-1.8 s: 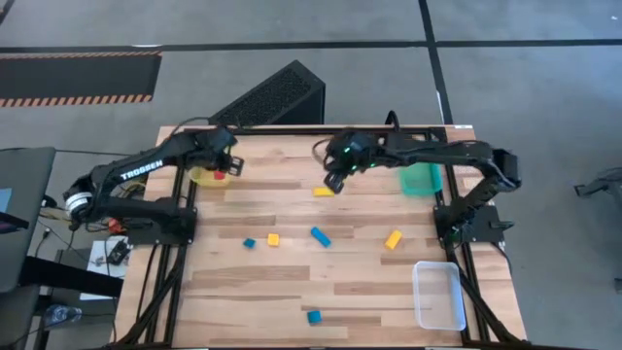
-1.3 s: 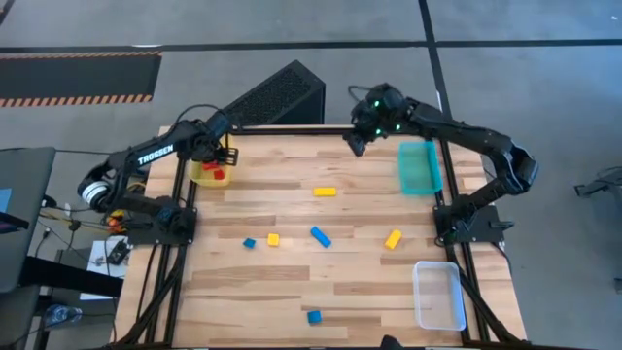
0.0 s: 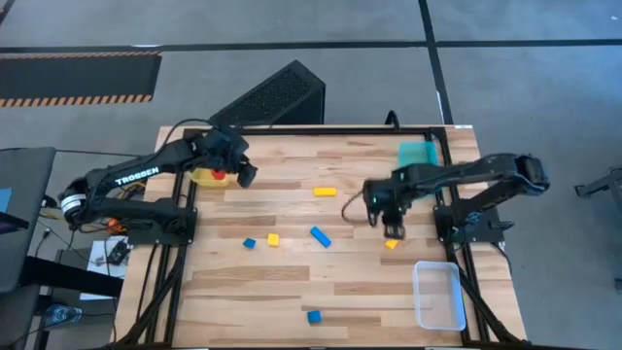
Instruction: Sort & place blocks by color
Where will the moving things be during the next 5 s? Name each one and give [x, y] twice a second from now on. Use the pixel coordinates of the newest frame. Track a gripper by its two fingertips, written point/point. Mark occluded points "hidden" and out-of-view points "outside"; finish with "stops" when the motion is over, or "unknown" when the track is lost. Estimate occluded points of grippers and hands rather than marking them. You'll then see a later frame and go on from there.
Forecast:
yellow rectangular block: [393, 239] [393, 239] [393, 239] hidden [374, 165] hidden hidden hidden [416, 168] [412, 167] hidden
robot's left gripper: [249, 161]/[257, 169] [249, 170]/[256, 179] [245, 179]/[253, 188] [246, 183]/[254, 192] [247, 184]/[254, 194] [248, 188]/[256, 197] [254, 186]/[262, 195] [256, 187]/[263, 196] [282, 188]/[285, 201] [281, 187]/[285, 200] [276, 192]/[280, 203]
robot's right gripper: [386, 226]/[385, 218] [393, 248]/[387, 234] [391, 250]/[387, 238] [361, 241]/[363, 234] [356, 179]/[362, 175] [406, 153]/[414, 152] [410, 163]/[423, 162] [379, 156]/[390, 155] [335, 167]/[340, 163] [318, 189]/[325, 181] [321, 196]/[326, 186]

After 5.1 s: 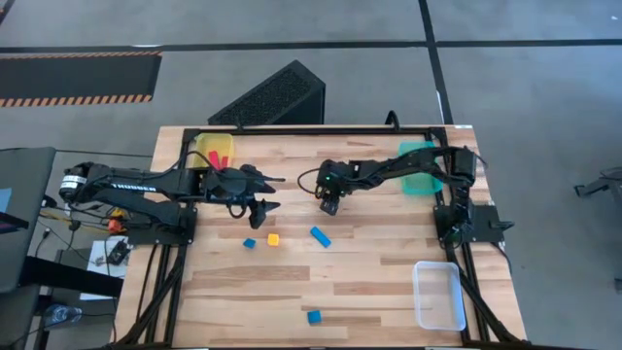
yellow rectangular block: [325, 192] [326, 191] hidden hidden hidden hidden [425, 181] [425, 181] hidden [425, 181] [425, 181]
robot's left gripper: [275, 192]/[280, 203] [273, 193]/[278, 204] [276, 193]/[281, 203] [280, 189]/[285, 200] [288, 180]/[292, 191] [287, 169]/[292, 179] [285, 167]/[291, 176] [288, 163]/[293, 173] [287, 194]/[288, 206] [273, 221]/[273, 238] [274, 234]/[270, 251]
robot's right gripper: [322, 197]/[326, 187] [323, 199]/[325, 194] [316, 199]/[319, 194] [353, 176]/[357, 172] [413, 172]/[419, 170] [406, 167]/[416, 163] [376, 156]/[387, 149] [344, 171]/[350, 163] [331, 189]/[334, 179] [337, 215]/[340, 206] [351, 236]/[355, 228]

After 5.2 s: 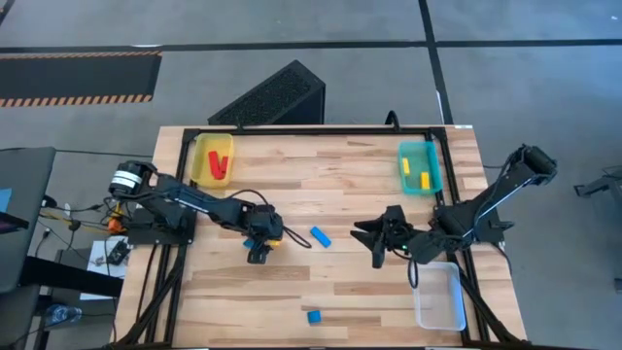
yellow cube: [273, 239] [280, 228] [288, 216] [294, 207] hidden hidden hidden [413, 172] [413, 175] stops
robot's left gripper: [274, 236]/[271, 249] [286, 226]/[285, 232] [297, 209]/[296, 217] [298, 204]/[297, 212] [297, 186]/[297, 198] [280, 177]/[285, 195] [273, 172]/[281, 188] [261, 190]/[270, 206] [262, 200]/[269, 217] [262, 205]/[269, 222] [259, 219]/[265, 236]
robot's right gripper: [350, 233]/[354, 225] [335, 235]/[342, 228] [301, 210]/[301, 209] [291, 207]/[288, 207] [292, 193]/[291, 192] [373, 159]/[381, 157] [418, 168]/[428, 165] [413, 177]/[434, 171] [368, 187]/[381, 185] [325, 240]/[336, 230] [319, 246]/[331, 236]

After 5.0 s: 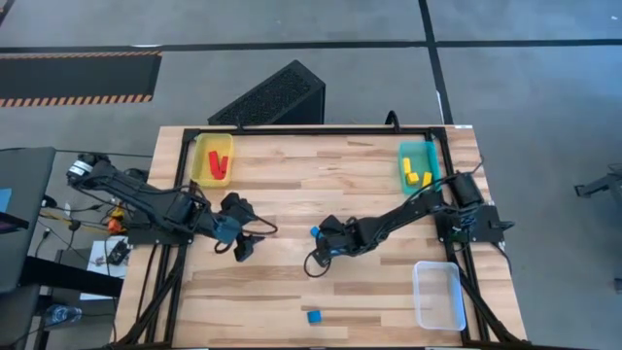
long blue block: [321, 236] [321, 232] [319, 219] [318, 215] [318, 210] [318, 209] [318, 220] [319, 227] hidden hidden hidden
robot's left gripper: [259, 219]/[265, 236] [263, 211]/[271, 227] [289, 210]/[294, 218] [306, 213]/[309, 217] [309, 212]/[309, 212] [311, 211]/[311, 213] [313, 224]/[312, 227] [312, 221]/[311, 226] [297, 223]/[296, 236] [284, 225]/[284, 238] [273, 229]/[274, 241]
robot's right gripper: [319, 246]/[331, 236] [326, 240]/[329, 237] [326, 223]/[328, 219] [324, 216]/[325, 211] [323, 217]/[325, 211] [327, 227]/[335, 213] [324, 238]/[327, 225] [333, 234]/[334, 231] [419, 269]/[420, 266] [447, 306]/[449, 304] [433, 308]/[444, 298]

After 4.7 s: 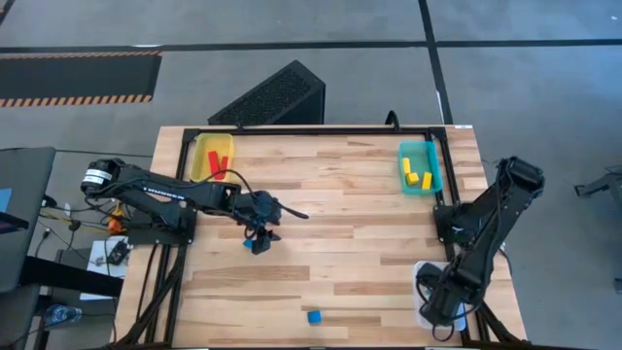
blue cube: [249, 243] hidden hidden hidden hidden [287, 236] [296, 229] [304, 221] [308, 219] hidden hidden
robot's left gripper: [280, 225]/[280, 238] [264, 233]/[265, 246] [249, 232]/[253, 245] [246, 235]/[254, 244] [245, 238]/[250, 244] [285, 233]/[286, 240] [309, 219]/[308, 228] [313, 214]/[312, 223] [312, 213]/[312, 225] [300, 205]/[301, 222] [287, 200]/[290, 216]
robot's right gripper: [444, 306]/[449, 301] [413, 296]/[425, 287] [382, 269]/[392, 261] [374, 263]/[383, 255] [374, 265]/[383, 256] [331, 247]/[338, 243] [314, 226]/[319, 225] [300, 219]/[304, 217] [302, 218]/[303, 217] [342, 222]/[345, 221] [442, 287]/[446, 285]

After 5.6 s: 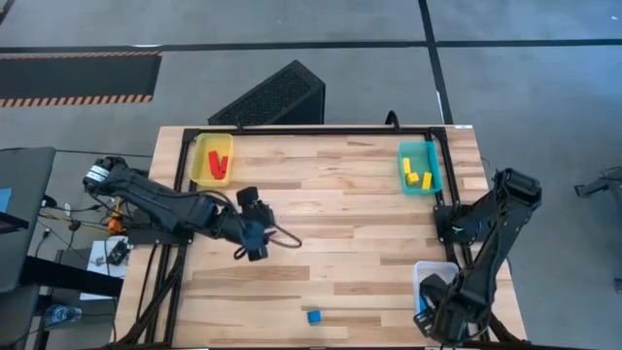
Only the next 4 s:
blue cube: [314, 317] [314, 317] hidden hidden hidden [307, 246] hidden hidden hidden
robot's left gripper: [273, 212]/[276, 227] [268, 217]/[271, 232] [253, 218]/[255, 226] [246, 223]/[248, 230] [246, 221]/[249, 228] [267, 210]/[273, 224] [298, 207]/[302, 220] [331, 202]/[332, 208] [318, 162]/[319, 165]
robot's right gripper: [439, 321]/[452, 313] [392, 315]/[407, 305] [325, 323]/[327, 303] [316, 331]/[313, 311] [312, 311]/[312, 303] [305, 254]/[306, 244] [309, 229]/[310, 219] [329, 208]/[330, 199] [387, 228]/[391, 221]

